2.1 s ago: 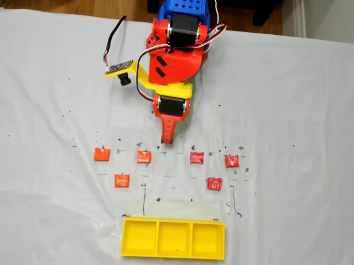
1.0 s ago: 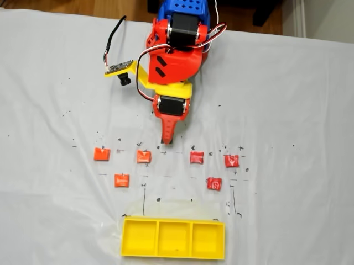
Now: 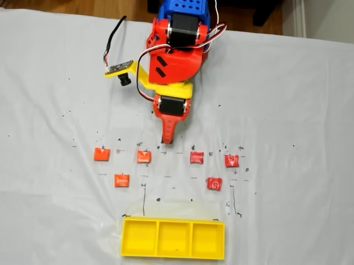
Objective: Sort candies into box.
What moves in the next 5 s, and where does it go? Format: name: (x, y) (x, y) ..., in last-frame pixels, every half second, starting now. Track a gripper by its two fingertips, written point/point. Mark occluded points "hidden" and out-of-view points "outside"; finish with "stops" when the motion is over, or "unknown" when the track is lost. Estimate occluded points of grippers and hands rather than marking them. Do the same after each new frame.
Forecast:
gripper: (181, 139)/(181, 139) (180, 139)/(180, 139) (185, 127)/(185, 127) (208, 125)/(208, 125) (245, 143)/(245, 143) (248, 150)/(231, 155) (257, 157)/(223, 168) (253, 160)/(215, 171) (259, 165)/(218, 178) (258, 166)/(219, 178) (258, 168)/(248, 172)

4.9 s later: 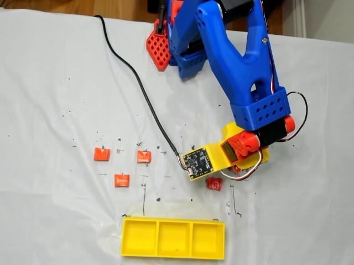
gripper: (257, 168)/(235, 175) (256, 174)/(245, 177) (234, 217)/(221, 218) (227, 245)/(214, 246) (226, 252)/(214, 253) (230, 250)/(194, 252) (228, 238)/(216, 239) (233, 190)/(226, 191) (237, 186)/(201, 194) (240, 193)/(201, 202) (241, 195)/(205, 204)

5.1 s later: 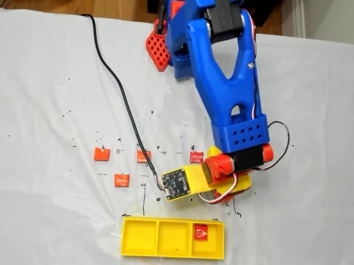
gripper: (240, 195)/(212, 202) (237, 197)/(225, 200) (212, 222)/(198, 223) (201, 248)/(188, 249) (200, 245)/(187, 246) (200, 246)/(187, 247) (200, 248)/(168, 250) (200, 246)/(166, 248) (200, 220)/(198, 220) (213, 179)/(213, 179) (209, 164)/(179, 172)

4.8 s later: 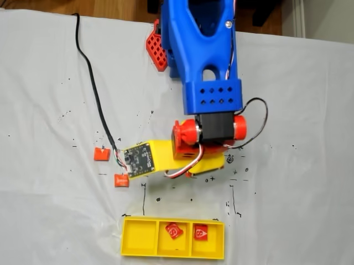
gripper: (211, 170)/(198, 173) (212, 162)/(177, 172) (217, 168)/(183, 179) (217, 167)/(186, 177) (218, 169)/(209, 172) (190, 194)/(179, 196) (146, 235)/(134, 235) (155, 246)/(144, 246) (158, 244)/(140, 245) (158, 239)/(127, 241) (147, 200)/(147, 200)

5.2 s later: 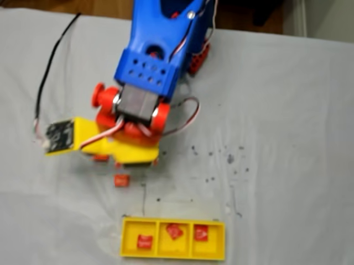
gripper: (147, 173)/(147, 173) (151, 159)/(124, 162) (150, 163)/(116, 169) (155, 166)/(117, 173) (157, 167)/(132, 172) (155, 171)/(145, 173) (172, 198)/(160, 199) (212, 220)/(200, 221) (228, 244)/(215, 246) (232, 251)/(220, 253) (233, 251)/(220, 253)

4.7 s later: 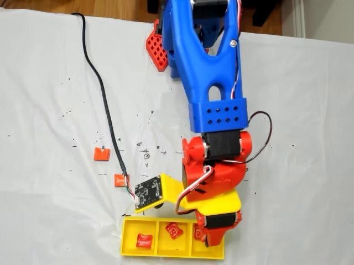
gripper: (233, 252)/(222, 253) (233, 252)/(204, 255) (232, 250)/(195, 254) (213, 239)/(212, 239) (161, 209)/(161, 209) (139, 195)/(139, 195) (132, 194)/(106, 200) (135, 189)/(102, 200) (134, 197)/(104, 205) (136, 196)/(127, 198) (148, 215)/(137, 215)

